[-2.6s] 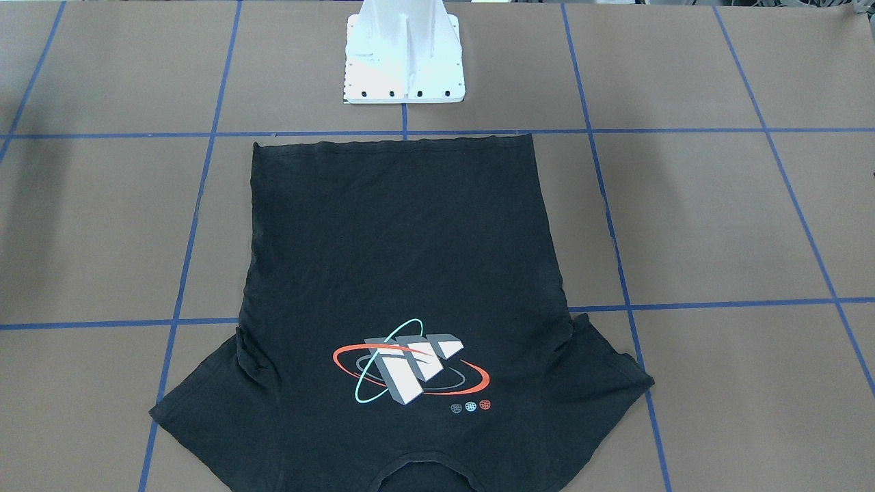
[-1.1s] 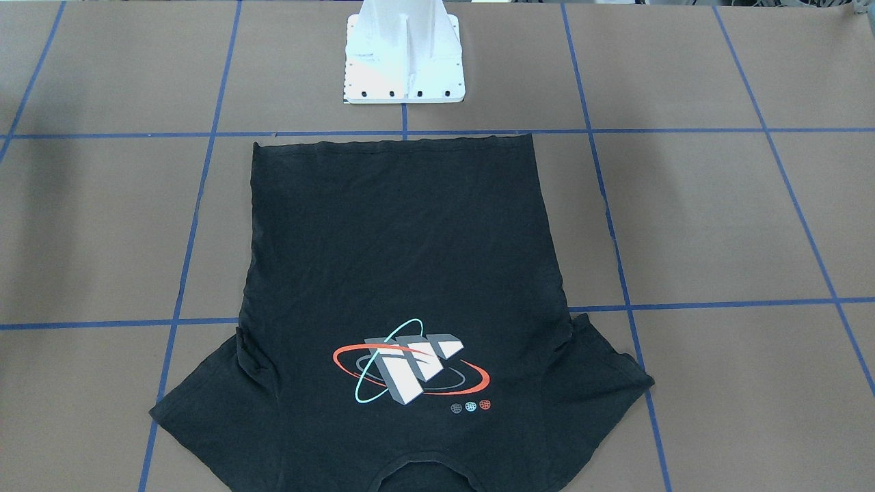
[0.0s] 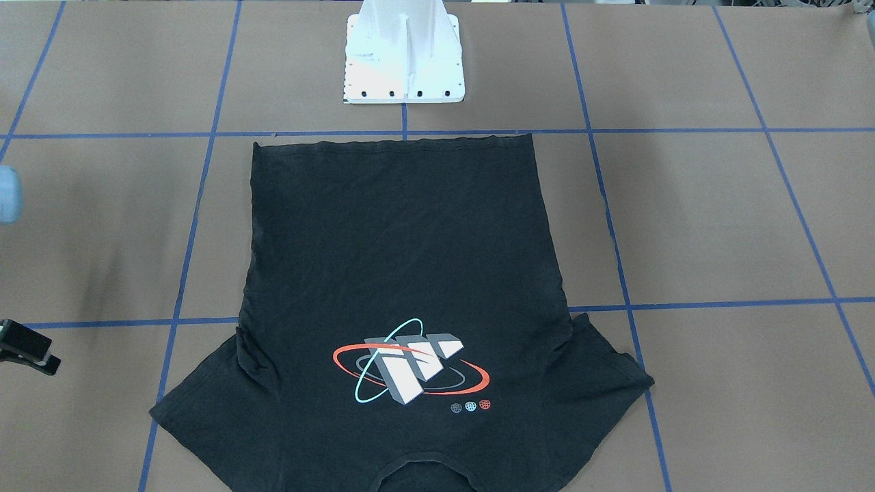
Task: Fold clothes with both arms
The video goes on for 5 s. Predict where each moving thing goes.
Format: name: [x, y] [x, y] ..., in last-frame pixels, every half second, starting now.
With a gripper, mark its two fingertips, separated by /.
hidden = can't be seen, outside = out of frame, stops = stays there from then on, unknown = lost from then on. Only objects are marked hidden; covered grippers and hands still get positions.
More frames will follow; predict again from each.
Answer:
robot's left gripper: outside outside outside outside outside outside outside outside outside outside outside/[845, 216]
robot's right gripper: [47, 363]/outside [154, 412]/[105, 406] [168, 423]/[122, 417] [168, 422]/[125, 416] [169, 420]/[133, 414] [161, 419]/[146, 416] [174, 416]/[174, 416] [249, 408]/[249, 408] [308, 402]/[308, 402] [324, 404]/[324, 404] [348, 400]/[324, 395]

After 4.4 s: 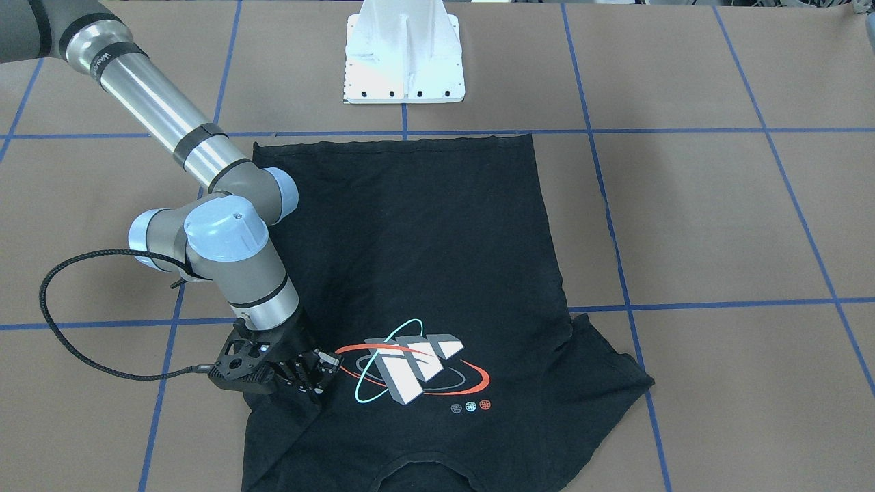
robot's left gripper: outside outside/[860, 207] [830, 289]/[776, 267] [739, 340]/[691, 321] [694, 359]/[650, 343] [676, 371]/[639, 361] [664, 379]/[639, 374] [654, 383]/[637, 380] [651, 384]/[650, 384] [623, 370]/[623, 370] [555, 367]/[554, 367]
robot's right gripper: [324, 403]/[324, 403] [342, 403]/[323, 399] [345, 368]/[299, 361] [318, 326]/[273, 322] [302, 297]/[259, 296] stops

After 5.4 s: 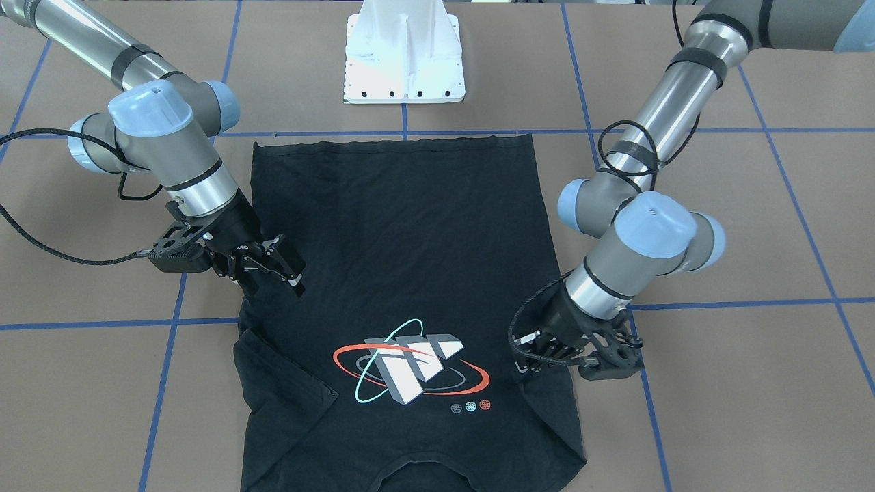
robot's left gripper: [517, 378]/[517, 378] [507, 384]/[506, 384] [503, 380]/[487, 382] [498, 341]/[467, 341] [514, 276]/[481, 269] [512, 257]/[478, 248] stops
robot's right gripper: [299, 296]/[257, 295] [297, 300]/[255, 298] [303, 290]/[261, 289] [305, 241]/[271, 234] [276, 193]/[246, 176] [269, 158]/[243, 142] [272, 146]/[246, 131] [272, 148]/[249, 135] [270, 150]/[250, 140] [266, 151]/[254, 145] [261, 148]/[260, 148]

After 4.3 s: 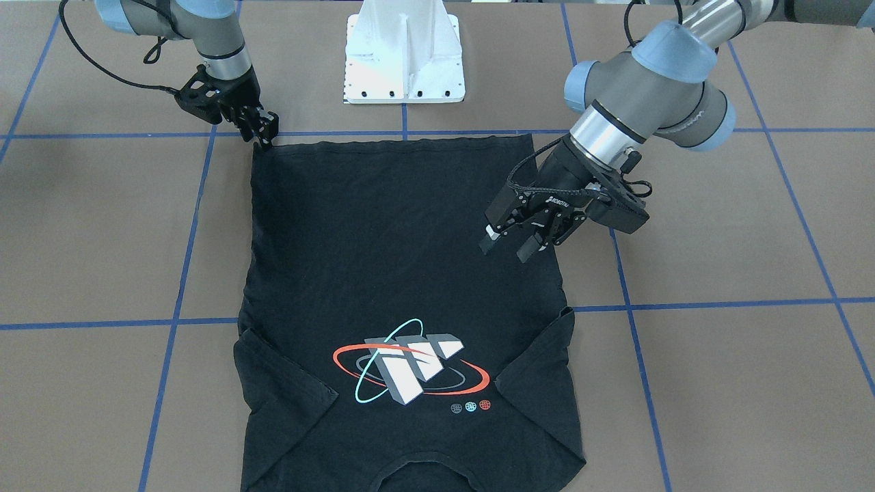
black printed T-shirt: [405, 321] [405, 321] [405, 321] [403, 320] [399, 319] [396, 317] [396, 317] [396, 317] [396, 317] [397, 314] [398, 299]
robot's left gripper: [519, 260]/[484, 251] [519, 260]/[484, 252] [511, 220]/[475, 212] [535, 150]/[494, 144] [535, 137]/[497, 136] [545, 133]/[512, 136] [537, 132]/[516, 135] [537, 134]/[519, 138] [533, 136]/[524, 138] [528, 134]/[527, 134] [528, 101]/[528, 101]
robot's right gripper: [269, 151]/[251, 142] [260, 150]/[259, 149] [261, 144]/[261, 144] [260, 128]/[259, 128] [259, 121]/[258, 121] [254, 122]/[254, 122] [255, 122]/[254, 122] [255, 122]/[255, 122] [255, 123]/[254, 122] [255, 122]/[255, 122] [255, 108]/[255, 108]

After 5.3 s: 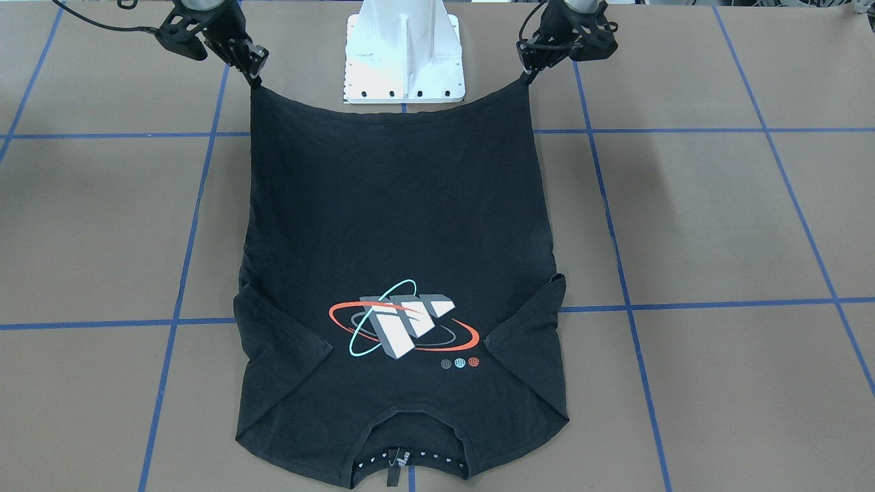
black printed T-shirt: [399, 291] [399, 279] [398, 268] [397, 299] [398, 315] [399, 328] [401, 333] [404, 337] stops
robot's left gripper: [524, 82]/[523, 82] [515, 58]/[514, 58] [525, 77]/[524, 77] [557, 150]/[557, 150] [597, 227]/[596, 227] [599, 268]/[599, 268] [596, 316]/[595, 316] [602, 356]/[602, 356] [604, 378]/[601, 379] [603, 385]/[589, 388] [602, 380]/[585, 383]
robot's right gripper: [258, 88]/[258, 88] [261, 64]/[261, 63] [242, 87]/[241, 87] [216, 149]/[215, 148] [168, 194]/[167, 193] [180, 241]/[180, 241] [197, 292]/[196, 292] [206, 345]/[205, 345] [207, 370]/[204, 368] [228, 368]/[216, 357] [270, 272]/[245, 254]

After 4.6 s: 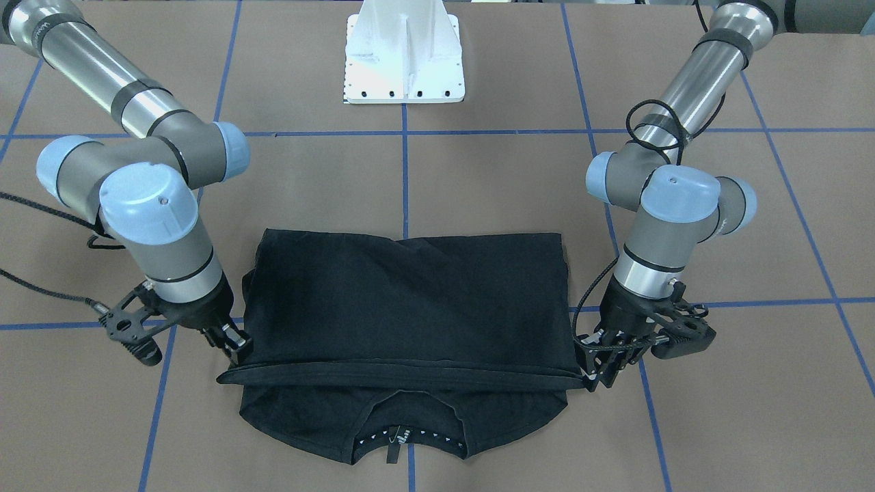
black printed T-shirt: [406, 340] [406, 340] [406, 340] [406, 340] [406, 340] [402, 335] [377, 301] [352, 266] [342, 246] [335, 227] [328, 209]
robot's left gripper: [603, 384]/[588, 388] [602, 380]/[584, 383] [601, 378]/[582, 381] [600, 376]/[582, 380] [603, 372]/[584, 375] [603, 371]/[585, 374] [601, 369]/[582, 373] [581, 336]/[562, 337] [555, 300]/[537, 300] [530, 263]/[511, 264] [509, 230]/[490, 235]
robot's right gripper: [234, 363]/[219, 350] [272, 265]/[247, 248] [271, 246]/[247, 231] [277, 241]/[256, 227] [281, 242]/[260, 229] [272, 237]/[269, 235] [255, 216]/[254, 216] [257, 137]/[256, 137] [285, 58]/[282, 57] [296, 59]/[272, 49] [274, 104]/[249, 90]

